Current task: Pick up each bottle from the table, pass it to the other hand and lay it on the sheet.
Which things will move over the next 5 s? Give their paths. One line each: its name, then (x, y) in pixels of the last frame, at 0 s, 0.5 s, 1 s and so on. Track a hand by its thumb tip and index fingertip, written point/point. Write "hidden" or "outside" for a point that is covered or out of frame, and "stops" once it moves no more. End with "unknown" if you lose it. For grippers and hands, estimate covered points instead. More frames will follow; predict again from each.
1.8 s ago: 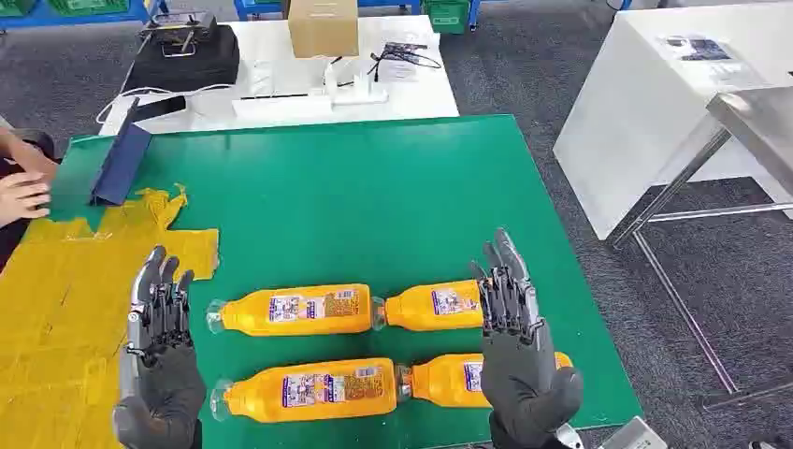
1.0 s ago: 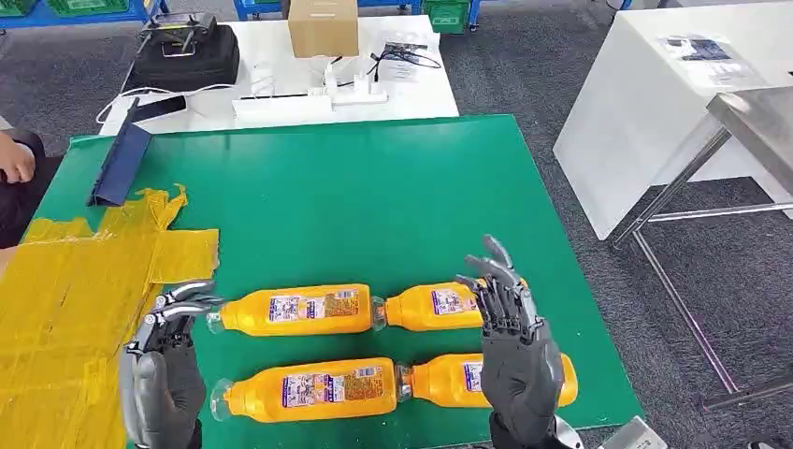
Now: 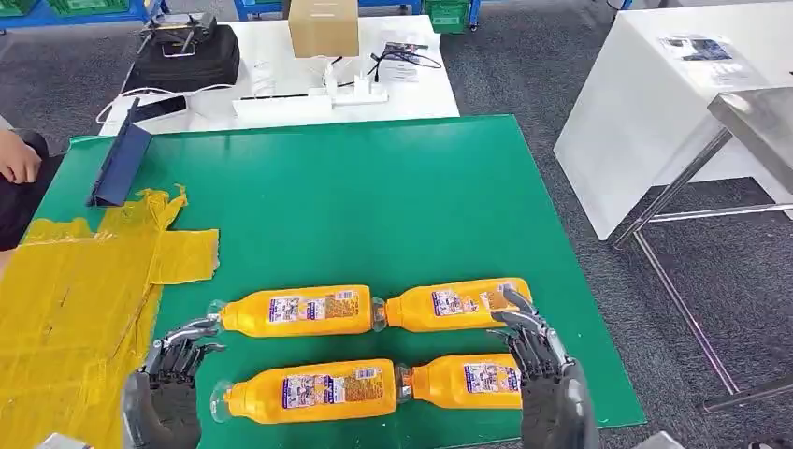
left robot hand: (136, 378)/(218, 322) (125, 399)/(183, 295) (131, 385)/(193, 283) (136, 370)/(203, 270) (140, 361)/(208, 263) (133, 353)/(203, 253) (130, 351)/(202, 250) (132, 335)/(208, 237) (140, 320)/(214, 228) (139, 311)/(212, 222) (131, 306)/(204, 222)
right robot hand: (572, 378)/(507, 290) (429, 425)/(467, 294) (406, 426)/(420, 305) (384, 427)/(372, 316) (372, 428)/(344, 324) (353, 424)/(331, 335) (349, 424)/(327, 339) (340, 424)/(306, 359) (325, 416)/(291, 364) (320, 414)/(287, 363) (322, 418)/(284, 366)

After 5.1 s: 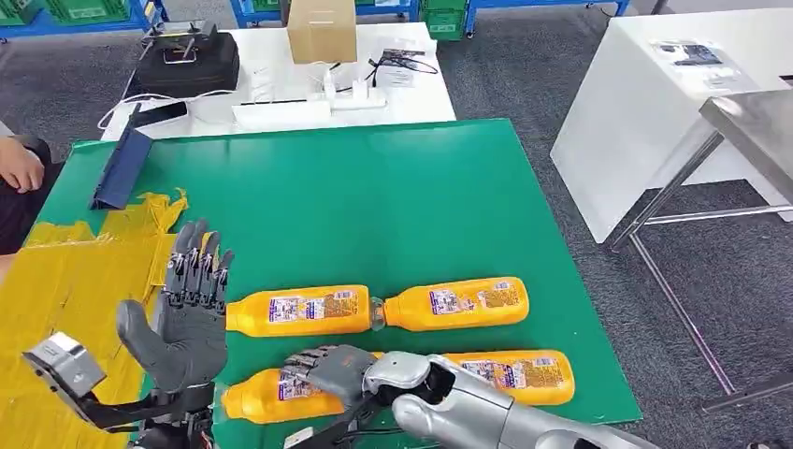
orange detergent bottle: (305, 391) (304, 379) (307, 354) (320, 328) (300, 342) (244, 374) (235, 387) (241, 379) (188, 333) (112, 288) (99, 287)
left robot hand: (129, 305)/(202, 222) (48, 351)/(83, 264) (14, 369)/(30, 292) (89, 374)/(110, 290) (195, 402)/(200, 280) (232, 406)/(221, 285) (237, 404)/(225, 309) (252, 393)/(228, 320) (218, 347)/(182, 282) (167, 304)/(143, 247) (171, 306)/(173, 249)
right robot hand: (322, 419)/(284, 367) (316, 411)/(295, 351) (314, 396)/(312, 320) (328, 383)/(338, 291) (321, 400)/(319, 306) (284, 431)/(261, 339) (279, 439)/(251, 349) (289, 437)/(257, 342) (325, 440)/(295, 334) (359, 429)/(334, 314) (363, 393)/(339, 282)

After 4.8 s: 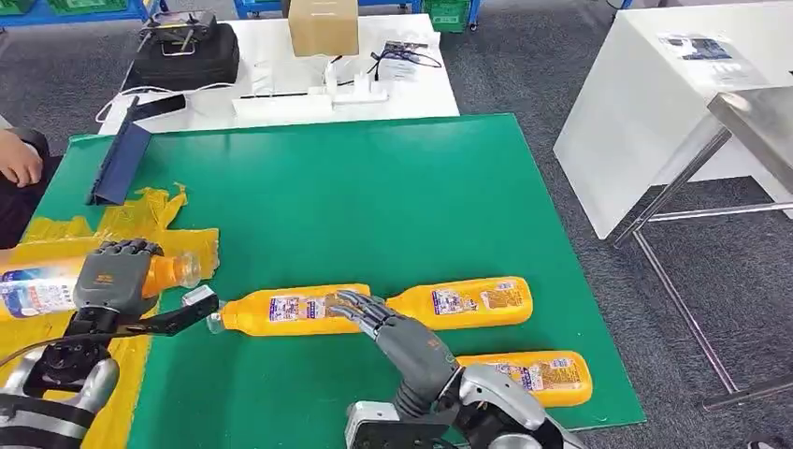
orange detergent bottle: (84, 284) (120, 291) (149, 296) (147, 296) (141, 296) hidden (71, 113) (178, 92) (185, 92) stops
orange detergent bottle: (295, 311) (308, 316) (318, 320) (318, 320) (316, 324) (311, 333) (319, 302) (322, 242) (297, 229) (247, 266) (204, 291)
orange detergent bottle: (456, 305) (470, 302) (481, 299) (481, 299) (481, 299) (481, 299) (485, 299) (503, 298) stops
left robot hand: (151, 301)/(156, 247) (201, 312)/(197, 252) (239, 311)/(234, 252) (229, 270)/(246, 228) (213, 242)/(243, 197) (214, 232)/(256, 180) (173, 221)/(214, 166) (92, 217)/(128, 167) (180, 288)/(189, 212) (228, 331)/(221, 225) (230, 340)/(219, 235)
right robot hand: (368, 407)/(339, 293) (356, 372)/(339, 265) (345, 342)/(339, 242) (337, 334)/(338, 247) (334, 345)/(334, 283) (334, 357)/(332, 303) (337, 335)/(345, 283) (328, 303)/(363, 242) (319, 323)/(345, 228) (299, 357)/(301, 256) (281, 367)/(263, 271)
human hand on the left: outside outside (24, 223)/(40, 230) (81, 237)/(106, 257) (167, 273)/(183, 308) outside (39, 97)/(52, 118) (139, 62)/(159, 75) outside outside outside
human hand on the right: (42, 160)/(38, 181) (42, 160)/(38, 181) (43, 160)/(39, 181) (47, 161)/(42, 182) (51, 168)/(46, 186) (33, 183)/(44, 190) stops

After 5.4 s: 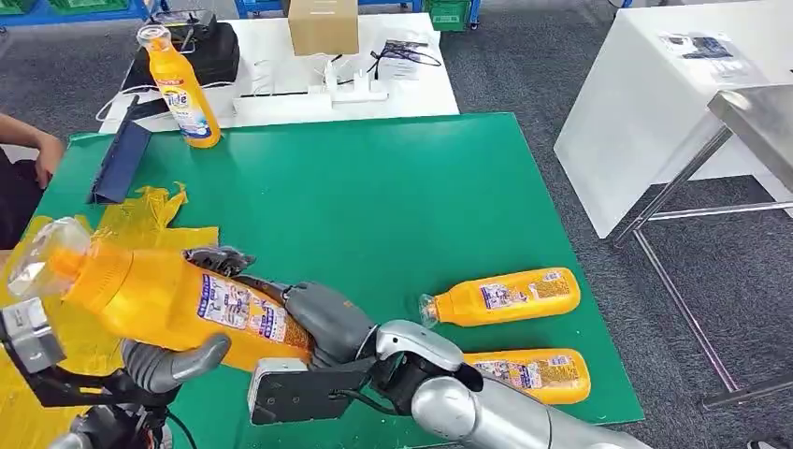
orange detergent bottle: (176, 305) (174, 298) (173, 292) (136, 331) (119, 356) (143, 334) (136, 336) (130, 337) (78, 338) (5, 336) hidden
left robot hand: (223, 341)/(211, 252) (222, 325)/(184, 247) (222, 310)/(157, 243) (167, 347)/(149, 295) (155, 376)/(151, 314) (161, 368)/(165, 291) (165, 349)/(175, 279) (170, 330)/(185, 267) (166, 323)/(191, 259) (157, 323)/(193, 253) (154, 322)/(192, 251)
right robot hand: (270, 367)/(240, 278) (288, 402)/(272, 287) (306, 437)/(303, 296) (411, 447)/(406, 318) (455, 447)/(444, 349) (489, 447)/(484, 356) (514, 439)/(503, 354) (538, 429)/(521, 352) (550, 414)/(531, 348) (544, 400)/(524, 334) (535, 392)/(522, 307)
human hand on the right: (40, 181)/(47, 186) (41, 180)/(48, 185) (43, 179)/(49, 184) (43, 179)/(50, 184) (43, 179)/(50, 184) (43, 179)/(50, 184) (49, 173)/(50, 184) (55, 167)/(51, 184) (55, 167)/(53, 182) (52, 170)/(57, 177) (54, 166)/(59, 173)

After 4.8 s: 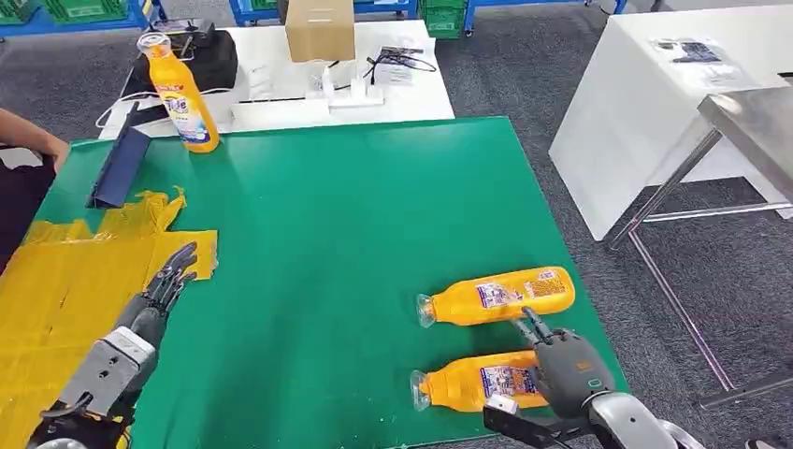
orange detergent bottle: (506, 380) (506, 380) (506, 381) (506, 382) (506, 382) (507, 379) (509, 372) (513, 377) (508, 369) (469, 325) (419, 299)
left robot hand: (157, 315)/(195, 244) (150, 332)/(187, 260) (143, 349)/(180, 276) (132, 363)/(170, 286) (125, 351)/(168, 273) (122, 336)/(169, 260) (125, 319)/(176, 246) (132, 310)/(185, 244) (135, 313)/(193, 249) (136, 354)/(200, 271) (167, 371)/(215, 274)
right robot hand: (543, 402)/(515, 321) (523, 376)/(533, 285) (503, 350)/(550, 250) (478, 370)/(519, 263) (508, 416)/(516, 329) (528, 441)/(513, 364) (532, 435)/(510, 351) (540, 422)/(522, 349) (535, 407)/(526, 341) (476, 377)/(495, 306) (422, 358)/(449, 285)
human hand on the left: outside outside outside (150, 93)/(170, 103) (58, 133)/(72, 143) (2, 156)/(14, 166) outside outside outside outside outside

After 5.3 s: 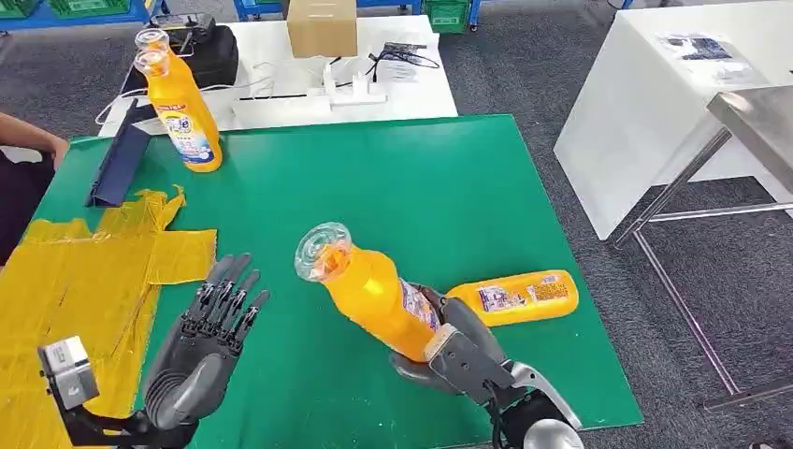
orange detergent bottle: (379, 300) (312, 303) (267, 303) (269, 307) (277, 309) (282, 312) (291, 318) (301, 324) (303, 332) (302, 353) (294, 378)
left robot hand: (213, 360)/(230, 258) (237, 348)/(244, 235) (246, 331)/(243, 221) (258, 322)/(250, 232) (272, 321)/(266, 255) (286, 322)/(278, 257) (313, 334)/(307, 260) (325, 333)/(310, 274) (328, 342)/(312, 282) (331, 366)/(311, 301) (330, 393)/(304, 326)
right robot hand: (394, 358)/(409, 284) (345, 365)/(351, 287) (305, 369)/(312, 289) (294, 370)/(304, 296) (294, 370)/(306, 301) (296, 371)/(311, 306) (295, 373)/(319, 314) (293, 378)/(322, 320) (294, 384)/(325, 325) (312, 401)/(334, 330) (342, 420)/(344, 326)

